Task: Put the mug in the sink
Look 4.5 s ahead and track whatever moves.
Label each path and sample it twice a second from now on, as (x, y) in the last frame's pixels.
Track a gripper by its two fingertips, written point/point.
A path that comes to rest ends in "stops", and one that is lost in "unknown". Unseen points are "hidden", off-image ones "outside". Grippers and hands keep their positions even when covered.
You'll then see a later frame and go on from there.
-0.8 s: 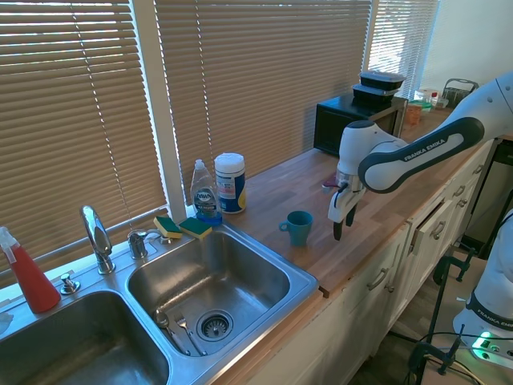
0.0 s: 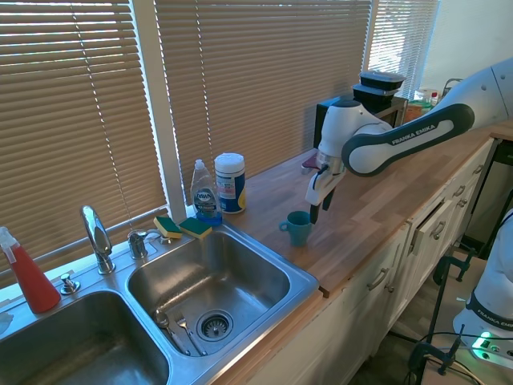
teal mug: (298, 228) (298, 228) (298, 228) (298, 228) (299, 228) (297, 227) (266, 242) (235, 257) (225, 278) (225, 289)
gripper: (323, 211)/(313, 224) (304, 223)/(292, 236) (301, 233)/(289, 246) (299, 238)/(290, 248) (297, 239)/(293, 243) (292, 237)/(292, 237) (261, 236)/(261, 237) (224, 269)/(224, 270) (218, 293)/(218, 293) (219, 302)/(219, 303)

